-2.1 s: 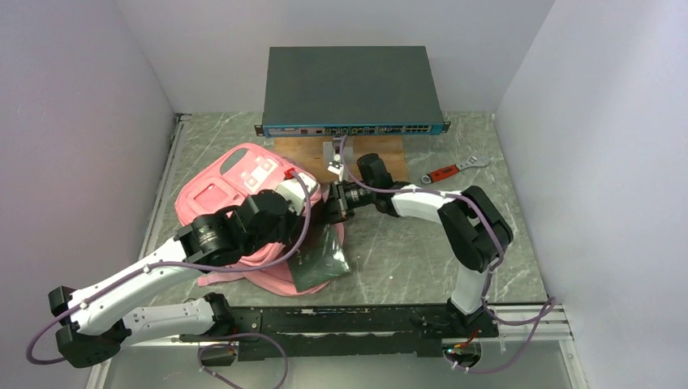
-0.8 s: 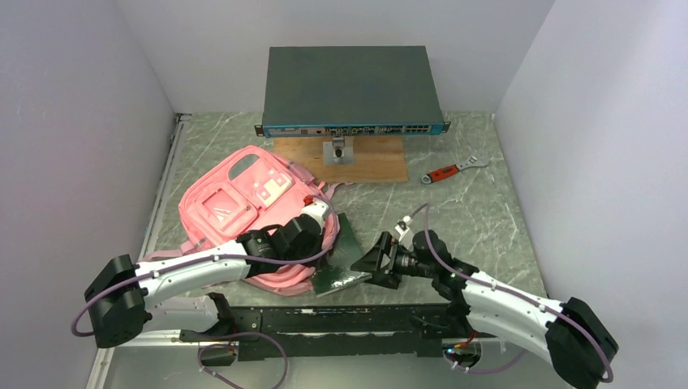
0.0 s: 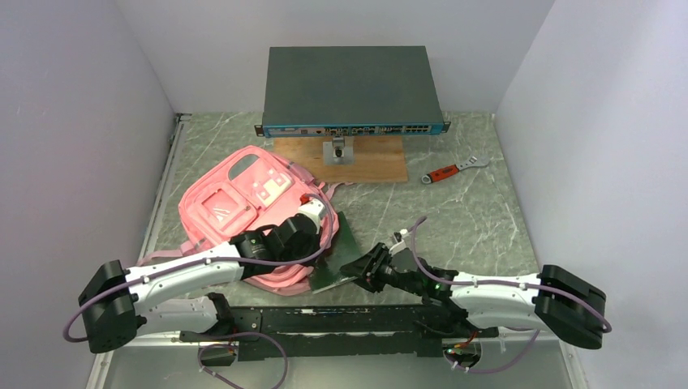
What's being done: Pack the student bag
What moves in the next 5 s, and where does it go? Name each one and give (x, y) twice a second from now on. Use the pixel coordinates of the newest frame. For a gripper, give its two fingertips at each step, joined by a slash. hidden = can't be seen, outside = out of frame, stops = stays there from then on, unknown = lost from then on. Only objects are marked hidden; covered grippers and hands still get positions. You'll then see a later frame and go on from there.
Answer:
pink backpack: (258, 219) (254, 217) (255, 218) (257, 218) (257, 218) (257, 218) (257, 218) (259, 218) (260, 218) (270, 218) (280, 218)
dark green book: (332, 254) (340, 240) hidden hidden hidden hidden hidden hidden hidden hidden hidden
robot's left gripper: (320, 252)/(320, 252) (303, 218)/(303, 218) (289, 207)/(289, 207) (287, 208)/(287, 208) (286, 211)/(286, 211) (287, 213)/(287, 213) (288, 213)/(288, 213) (287, 215)/(287, 215) (287, 216)/(287, 216) (335, 203)/(335, 203) (337, 198)/(337, 198)
robot's right gripper: (341, 267)/(346, 274) (355, 258)/(356, 260) (340, 256)/(341, 257) (289, 224)/(290, 225) (278, 214)/(284, 220) (287, 226)/(292, 231) (269, 211)/(272, 212) (294, 226)/(307, 226) (329, 207)/(342, 204) (337, 259)/(349, 252) (308, 293)/(321, 283)

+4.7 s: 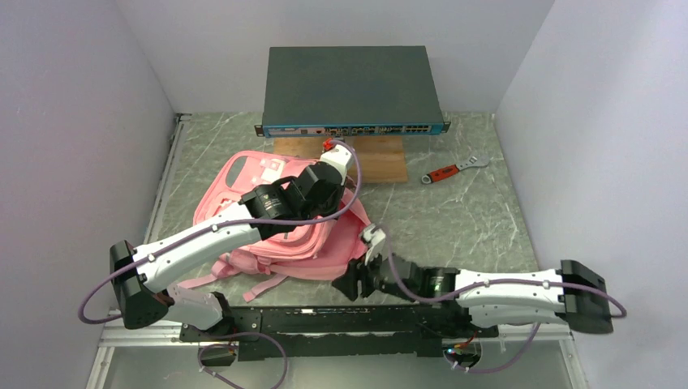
pink backpack: (279, 218) (281, 218) (281, 218) (291, 215) (291, 214) stops
robot's left gripper: (338, 199)/(338, 199) (333, 197)/(333, 197) (332, 193)/(332, 193) (347, 186)/(347, 186) (347, 185)/(347, 185) (348, 186)/(348, 186) (348, 186)/(348, 186) (339, 186)/(365, 210) (240, 238)/(272, 236) (249, 259)/(270, 248) (254, 242)/(254, 242)
robot's right gripper: (333, 281)/(345, 272) (278, 290)/(292, 280) (264, 272)/(273, 267) (271, 269)/(277, 266) (281, 267)/(288, 265) (286, 265)/(295, 263) (285, 261)/(287, 260) (290, 268)/(291, 268) (293, 271)/(293, 271) (295, 279)/(295, 279) (308, 276)/(308, 276)

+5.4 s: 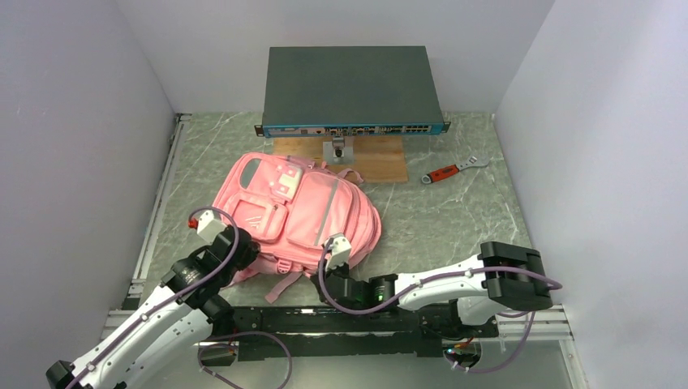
pink backpack: (297, 214) (288, 216) (282, 218) stops
robot's left gripper: (253, 244)/(253, 244) (245, 248)/(245, 248) (242, 250)/(242, 250) (242, 250)/(242, 250) (235, 248)/(235, 248) (237, 247)/(237, 247) (239, 249)/(239, 249) (248, 256)/(248, 256) stops
robot's right gripper: (315, 277)/(315, 277) (310, 284)/(314, 281) (304, 288)/(313, 280) (305, 283)/(311, 279) (314, 285)/(314, 285) (303, 284)/(311, 278) (300, 283)/(311, 276) (304, 279)/(316, 270) (305, 276)/(310, 272) (300, 275)/(305, 271) (297, 278)/(303, 273)

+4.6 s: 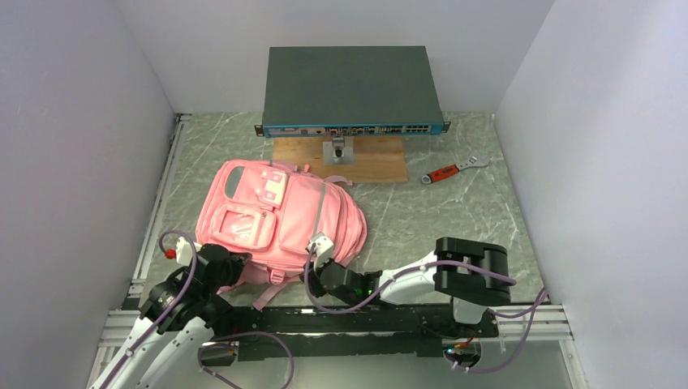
pink backpack: (281, 221) (281, 221) (279, 221) (274, 223) (269, 225) (266, 225) (263, 225) (263, 225) (263, 225) (261, 223) (277, 220)
robot's left gripper: (248, 256)/(248, 256) (248, 256)/(248, 256) (244, 255)/(244, 255) (232, 255)/(232, 255) (208, 257)/(233, 238) (268, 244)/(291, 248) (288, 265)/(307, 276) (308, 271)/(328, 291) (305, 267)/(319, 277) (312, 269)/(312, 269) (289, 260)/(289, 260)
robot's right gripper: (300, 275)/(304, 272) (298, 277)/(302, 273) (306, 273)/(306, 273) (347, 266)/(347, 266) (355, 262)/(356, 261) (329, 286)/(340, 275) (325, 284)/(333, 277) (329, 277)/(330, 277) (332, 279)/(333, 278) (337, 270)/(338, 270) (357, 243)/(358, 243)

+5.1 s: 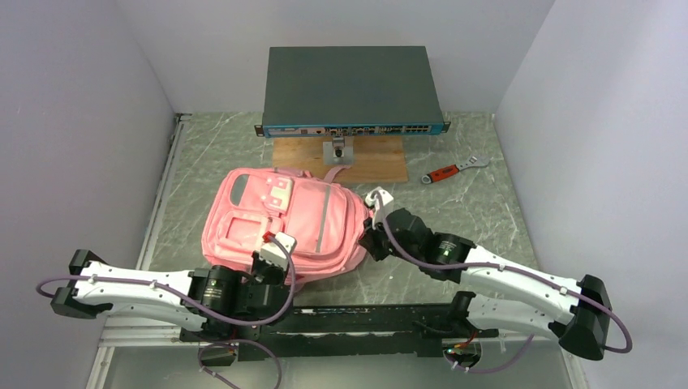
pink backpack: (284, 225) (278, 226) (274, 227) (271, 228) stops
robot's left gripper: (285, 261)/(285, 261) (316, 262)/(335, 279) (323, 269)/(323, 269) (312, 280)/(312, 280) (311, 276)/(311, 276) stops
robot's right gripper: (360, 241)/(361, 240) (345, 253)/(346, 253) (353, 253)/(353, 253) (367, 222)/(367, 222) (343, 281)/(349, 257) (339, 258)/(343, 243) (333, 266)/(336, 248) (328, 264)/(330, 254) (332, 257)/(332, 256) (334, 267)/(337, 253) (330, 265)/(332, 256)

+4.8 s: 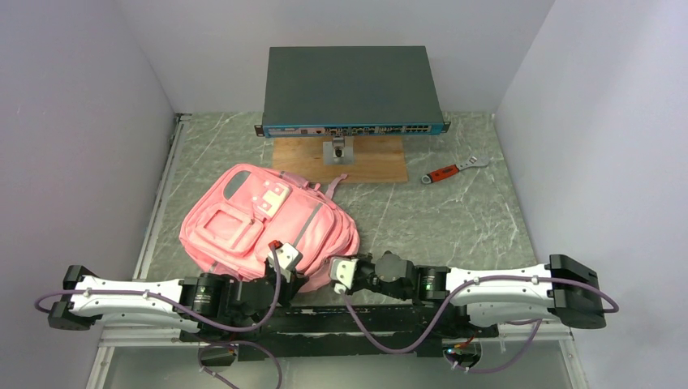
robot's left gripper: (307, 275)/(307, 275) (307, 275)/(307, 275) (306, 276)/(306, 276) (309, 275)/(309, 275) (304, 282)/(305, 282) (316, 255)/(338, 273) (319, 252)/(341, 265) (319, 261)/(341, 274) (317, 267)/(339, 280) (322, 274)/(322, 274) (313, 276)/(313, 276)
robot's right gripper: (330, 265)/(332, 257) (328, 266)/(331, 256) (327, 259)/(327, 259) (346, 255)/(346, 255) (357, 241)/(357, 241) (349, 255)/(349, 254) (349, 256)/(349, 255) (348, 263)/(348, 263) (343, 265)/(343, 264) (339, 265)/(339, 265) (329, 271)/(329, 266)

